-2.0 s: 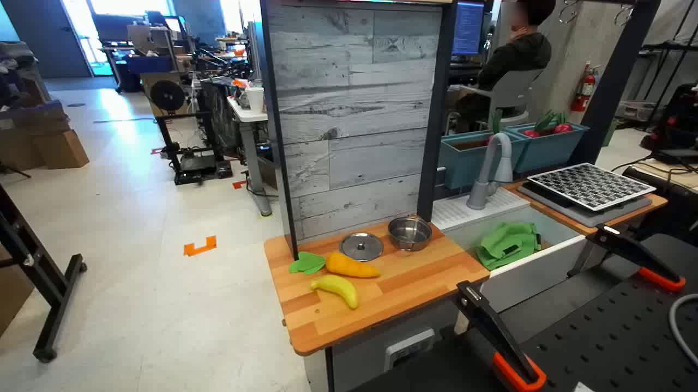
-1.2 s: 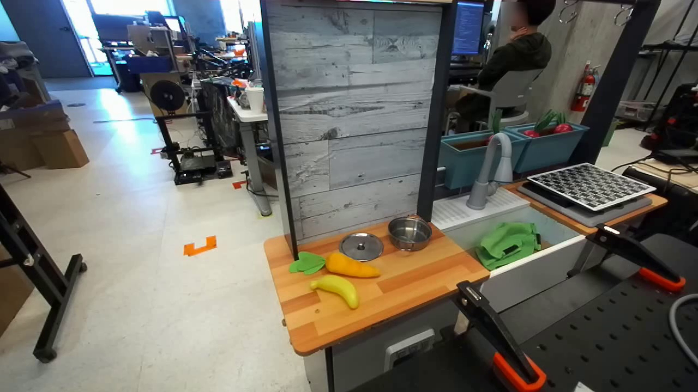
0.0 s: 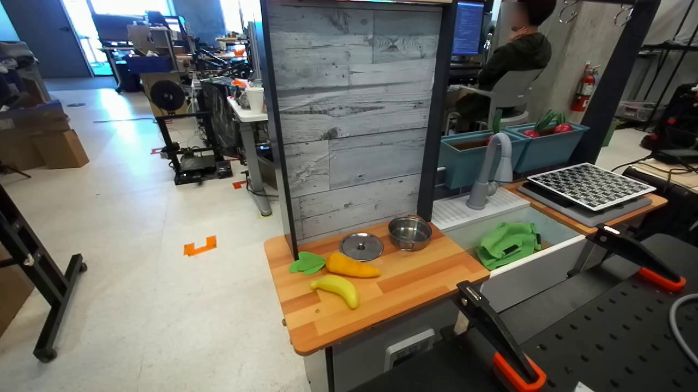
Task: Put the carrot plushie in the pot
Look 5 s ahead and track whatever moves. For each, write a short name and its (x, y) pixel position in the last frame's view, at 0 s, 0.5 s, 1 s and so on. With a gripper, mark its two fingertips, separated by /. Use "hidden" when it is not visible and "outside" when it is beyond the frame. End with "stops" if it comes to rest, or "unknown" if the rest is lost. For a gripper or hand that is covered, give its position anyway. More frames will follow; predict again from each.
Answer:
gripper: outside (466, 69)/(450, 80) (419, 142)/(404, 161) (405, 167)/(392, 187) (405, 166)/(392, 187) (395, 184)/(382, 209) (393, 216)/(379, 246) (390, 229)/(374, 257) (366, 241)/(346, 270) (356, 250)/(339, 273) (346, 258)/(340, 265)

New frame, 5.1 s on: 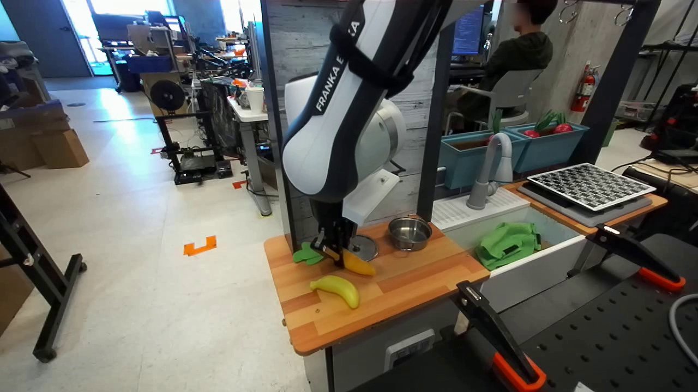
orange carrot plushie: (336, 258) (334, 257) (359, 246) (385, 233) (393, 227) (395, 223) (398, 218) (401, 221) (404, 225) stops
gripper: (344, 258)/(340, 264) (342, 260)/(339, 263) (360, 256)/(357, 260) (392, 237)/(389, 241) (413, 224)/(410, 227) (415, 218)/(413, 222) (405, 218)/(402, 221) (405, 227)/(403, 230) (410, 230)/(404, 237) (416, 223)/(399, 243) (417, 219)/(396, 242)

